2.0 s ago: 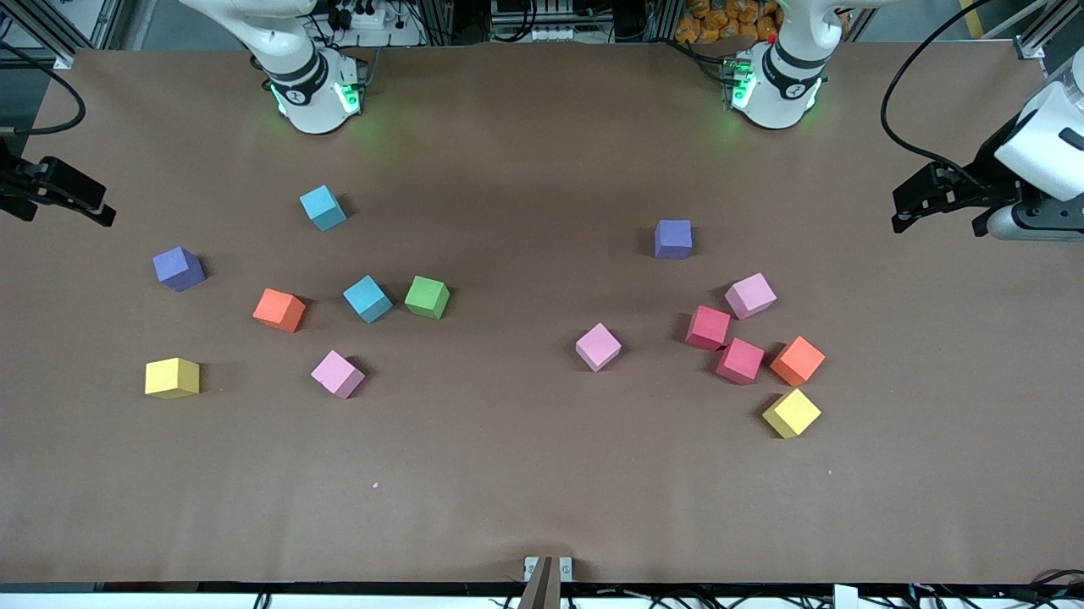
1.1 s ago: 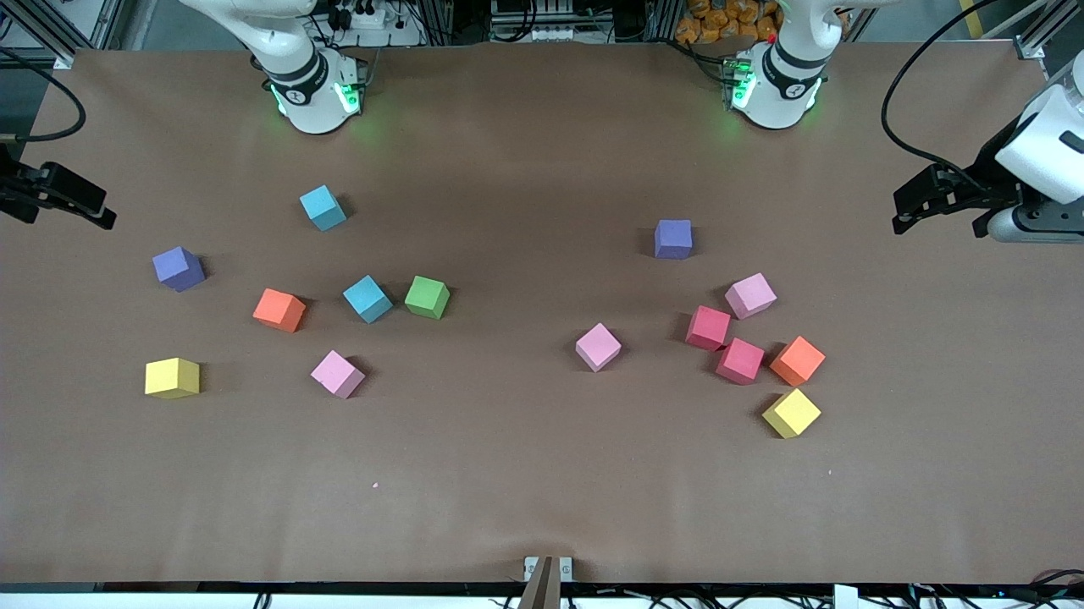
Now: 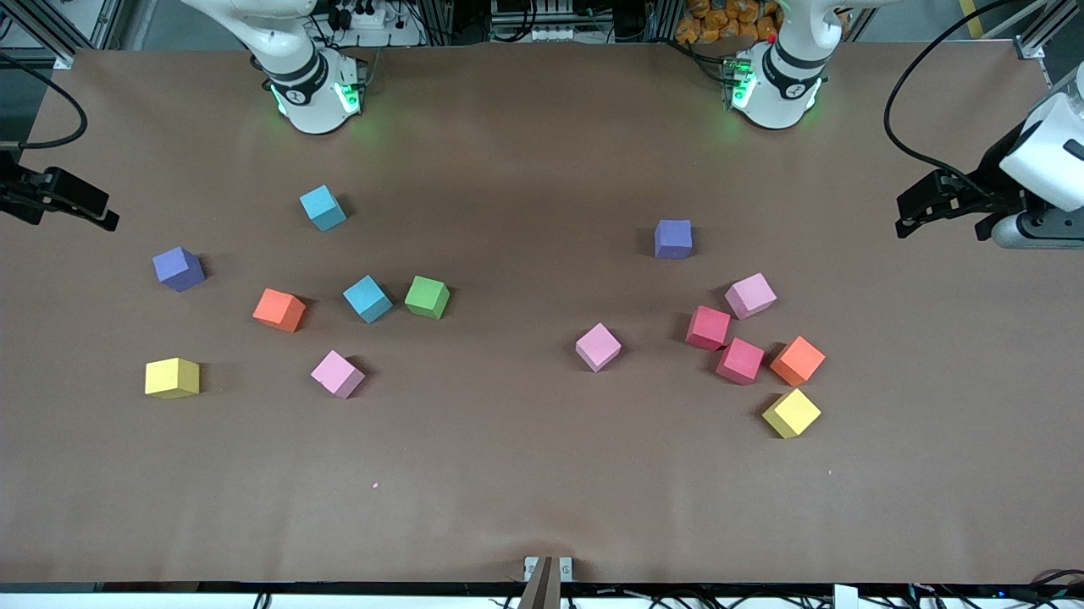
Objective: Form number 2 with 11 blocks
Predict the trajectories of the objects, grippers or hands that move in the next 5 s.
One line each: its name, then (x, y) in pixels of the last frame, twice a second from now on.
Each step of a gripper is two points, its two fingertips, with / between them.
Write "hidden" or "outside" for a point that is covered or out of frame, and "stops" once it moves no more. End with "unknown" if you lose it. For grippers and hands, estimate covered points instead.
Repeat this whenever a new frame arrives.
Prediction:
robot's left gripper: (901, 233)/(974, 234) (904, 234)/(977, 234) (911, 235)/(984, 235) (909, 234)/(982, 235) (909, 235)/(982, 235) (909, 235)/(982, 235) (910, 235)/(983, 235) (910, 235)/(983, 235) (909, 235)/(982, 235) (899, 241)/(971, 242) (840, 297)/(902, 299)
robot's right gripper: (45, 219)/(114, 224) (52, 220)/(120, 225) (53, 221)/(122, 227) (60, 222)/(127, 227) (68, 222)/(134, 228) (75, 220)/(140, 226) (75, 223)/(140, 228) (83, 230)/(147, 236) (95, 232)/(159, 236) (106, 241)/(168, 246) (162, 284)/(217, 287)

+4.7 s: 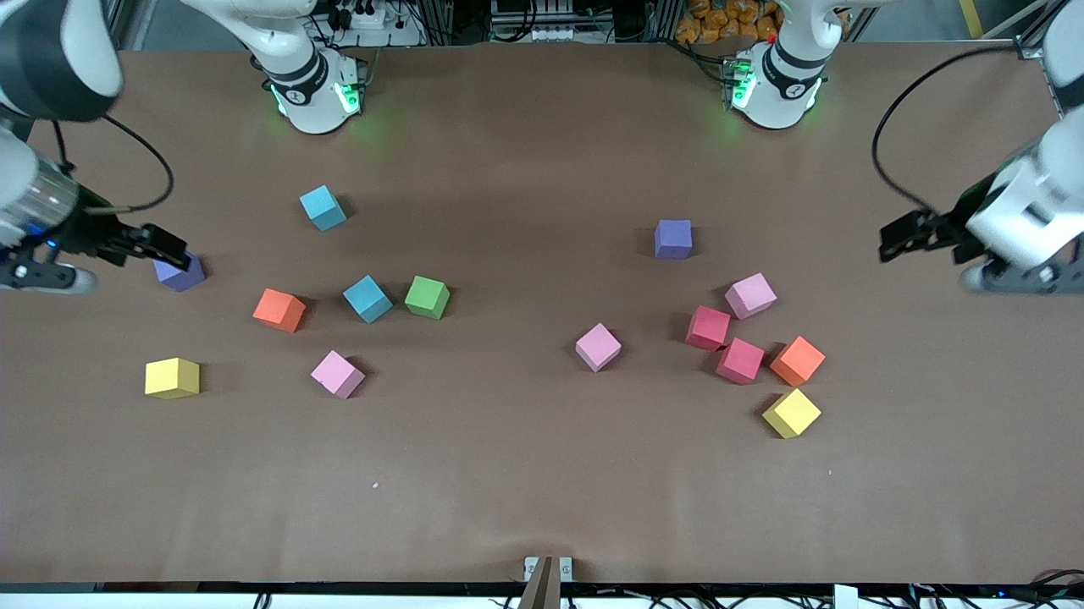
robot's left gripper: (883, 258)/(951, 259) (780, 314)/(839, 316) (745, 310)/(798, 306) (738, 297)/(783, 286) (753, 302)/(793, 284) (754, 306)/(793, 287) (751, 314)/(787, 292) (738, 317)/(772, 293) (740, 318)/(774, 294) (729, 313)/(761, 286) (728, 308)/(755, 285)
robot's right gripper: (127, 261)/(186, 266) (192, 288)/(244, 290) (226, 315)/(273, 308) (244, 325)/(284, 299) (255, 322)/(283, 286) (261, 325)/(284, 287) (264, 332)/(284, 294) (269, 330)/(282, 303) (266, 330)/(278, 306) (261, 331)/(273, 307) (253, 331)/(265, 306)

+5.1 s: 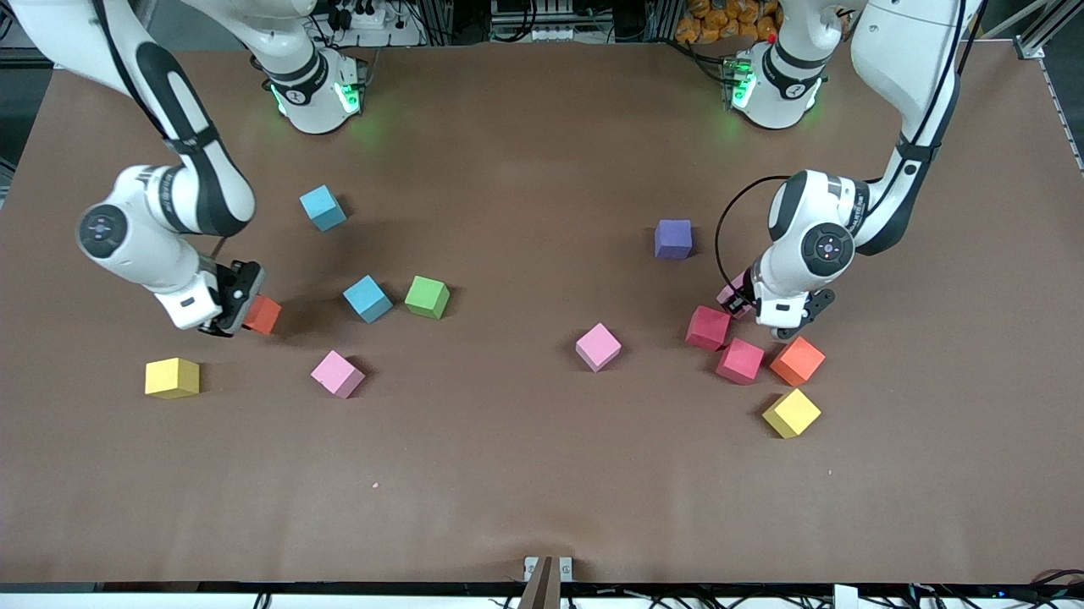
orange cube: (259, 313) (250, 313) (240, 313) (235, 313) (235, 313) (244, 316) (261, 315) (317, 300) (372, 285) (424, 264) (467, 227)
pink cube: (740, 294) hidden hidden hidden (527, 184) (524, 189) stops
robot's left gripper: (730, 305)/(751, 287) (715, 282)/(739, 266) (606, 242)/(633, 234) (524, 200)/(550, 199) (512, 182)/(536, 183) (509, 186)/(533, 187) (501, 190)/(533, 191) (512, 224)/(558, 219) (583, 327)/(625, 306) (588, 355)/(623, 328) (580, 362)/(614, 335)
robot's right gripper: (246, 327)/(259, 301) (226, 326)/(240, 300) (225, 326)/(239, 300) (222, 326)/(236, 300) (221, 327)/(235, 301) (225, 329)/(239, 303) (239, 334)/(250, 306) (249, 327)/(258, 298) (320, 316)/(324, 287) (419, 275)/(423, 247) (464, 234)/(467, 208)

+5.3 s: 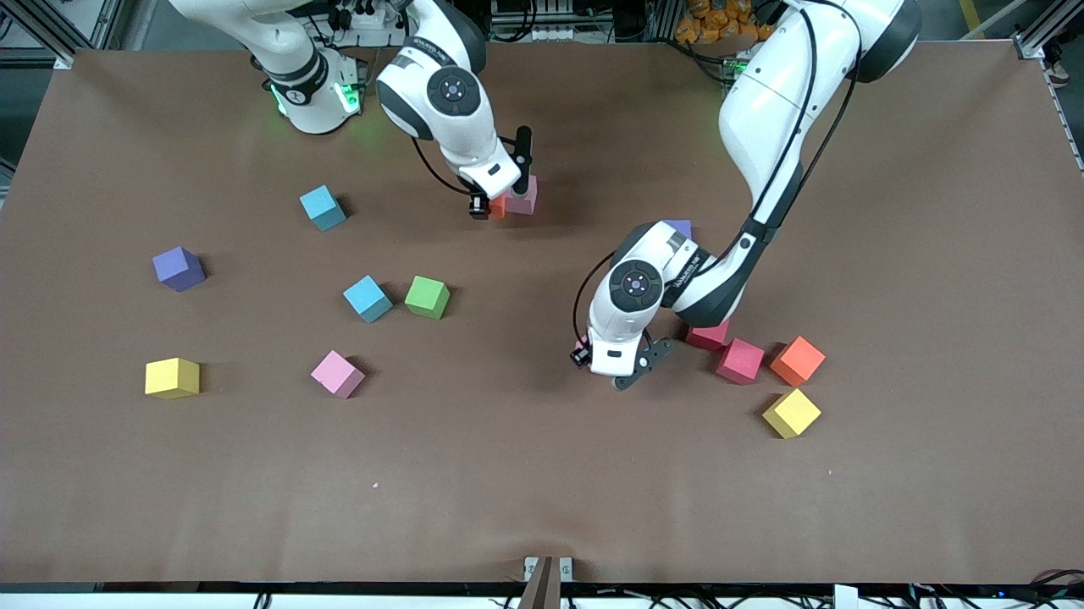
pink cube: (598, 347) (633, 370) (682, 366) stops
robot's left gripper: (583, 361)/(609, 340) (627, 388)/(645, 366) (674, 378)/(691, 355) stops

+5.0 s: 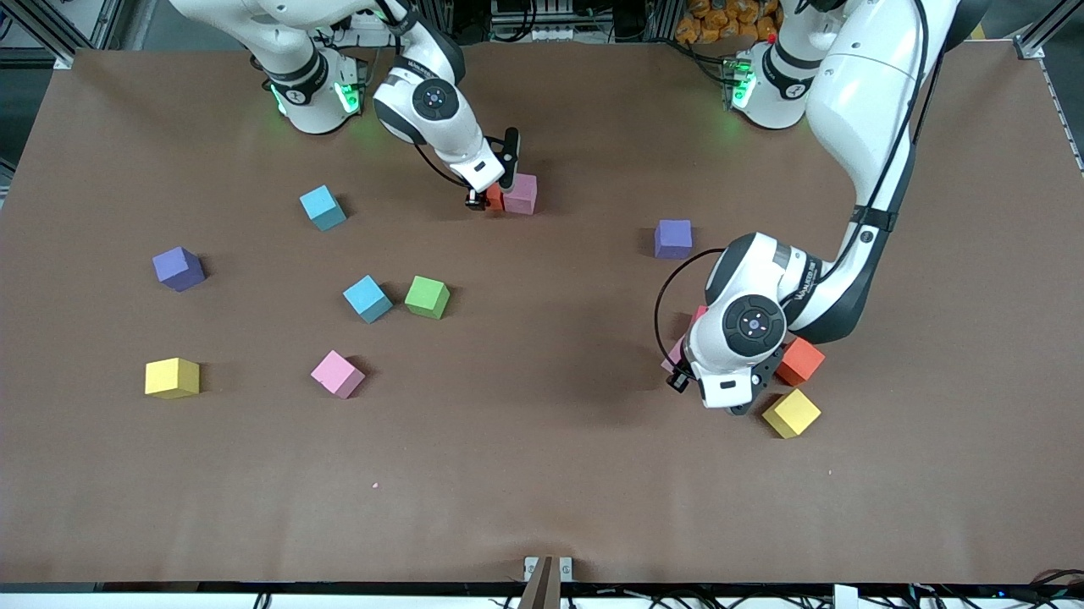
pink cube: (684, 360) (684, 360) (682, 357) (677, 347) (677, 304) (668, 267) (623, 232) (589, 206) (570, 193) (558, 189) (555, 191)
robot's left gripper: (678, 373)/(694, 350) (678, 373)/(694, 350) (677, 373)/(693, 349) (672, 363)/(686, 338) (676, 323)/(684, 296) (671, 282)/(673, 255) (625, 247)/(623, 222) (586, 215)/(581, 191) (564, 192)/(561, 169) (559, 202)/(557, 180) (554, 204)/(553, 182)
robot's right gripper: (484, 205)/(487, 182) (486, 206)/(489, 182) (485, 216)/(490, 180) (486, 208)/(493, 171) (490, 205)/(497, 168) (483, 204)/(489, 168) (425, 237)/(442, 201) (349, 287)/(376, 249) (358, 299)/(385, 261) (394, 301)/(416, 262) (417, 303)/(433, 264)

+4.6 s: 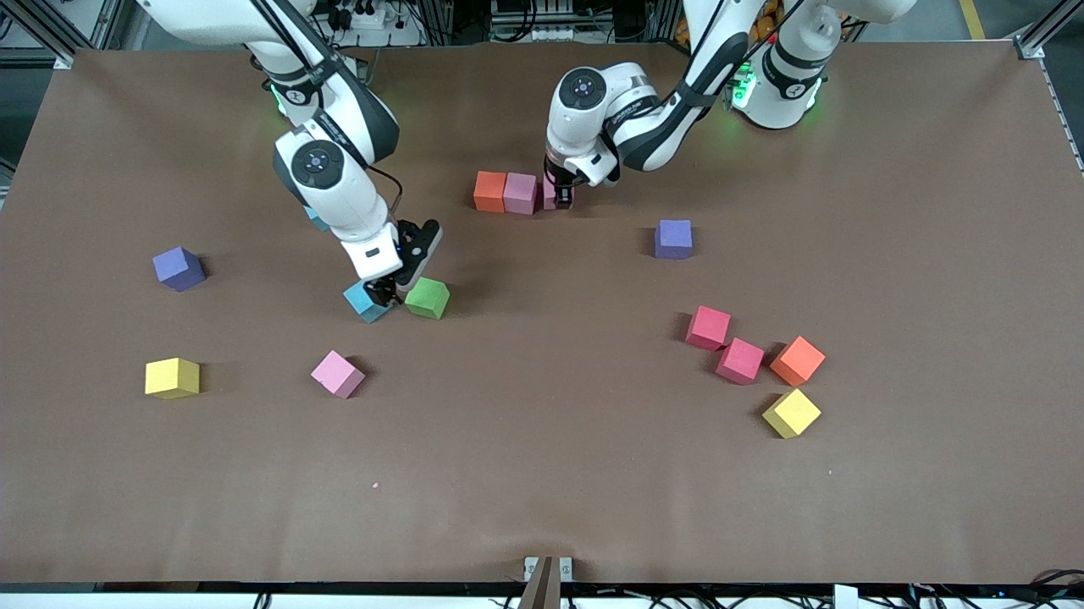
green cube: (427, 298) (428, 298) (429, 298) (430, 298) (433, 296) (430, 300) (430, 305) (436, 307) (457, 286) (485, 261) (513, 252)
robot's left gripper: (558, 203)/(556, 180) (554, 205)/(553, 182) (551, 206)/(550, 183) (550, 212)/(548, 189) (548, 212)/(546, 189) (547, 213)/(546, 185) (550, 215)/(550, 178) (558, 215)/(558, 177) (597, 250)/(605, 210) (633, 270)/(656, 234) (647, 261)/(685, 239)
robot's right gripper: (397, 301)/(418, 263) (419, 302)/(434, 264) (410, 308)/(427, 272) (410, 315)/(428, 278) (420, 309)/(440, 274) (416, 315)/(430, 287) (417, 317)/(429, 294) (424, 319)/(438, 297) (443, 295)/(463, 275) (468, 263)/(495, 253) (508, 246)/(536, 244)

